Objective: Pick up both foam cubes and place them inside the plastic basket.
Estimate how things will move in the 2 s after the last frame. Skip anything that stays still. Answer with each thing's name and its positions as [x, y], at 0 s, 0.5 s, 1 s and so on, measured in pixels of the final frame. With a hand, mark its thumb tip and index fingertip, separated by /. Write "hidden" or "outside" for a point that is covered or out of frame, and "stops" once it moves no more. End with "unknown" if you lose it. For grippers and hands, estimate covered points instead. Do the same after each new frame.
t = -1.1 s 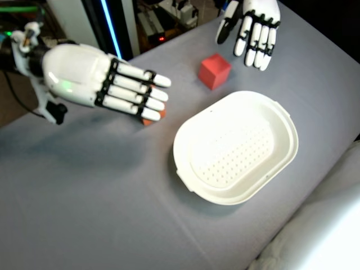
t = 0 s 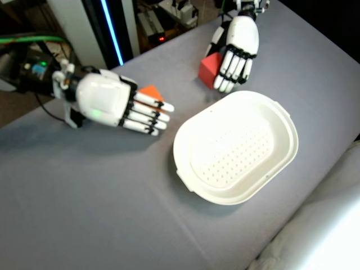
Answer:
red foam cube: [214, 71] [236, 81] [253, 93] [255, 116] [255, 116]
orange foam cube: [148, 105] [173, 114] [199, 128] [233, 156] [233, 156]
left robot hand: [137, 87]/[173, 109] [160, 98]/[198, 120] [182, 105]/[220, 131] [197, 97]/[236, 141] [167, 68]/[210, 93]
right robot hand: [206, 57]/[216, 88] [226, 69]/[241, 97] [239, 79]/[264, 107] [230, 84]/[278, 118] [253, 51]/[327, 63]

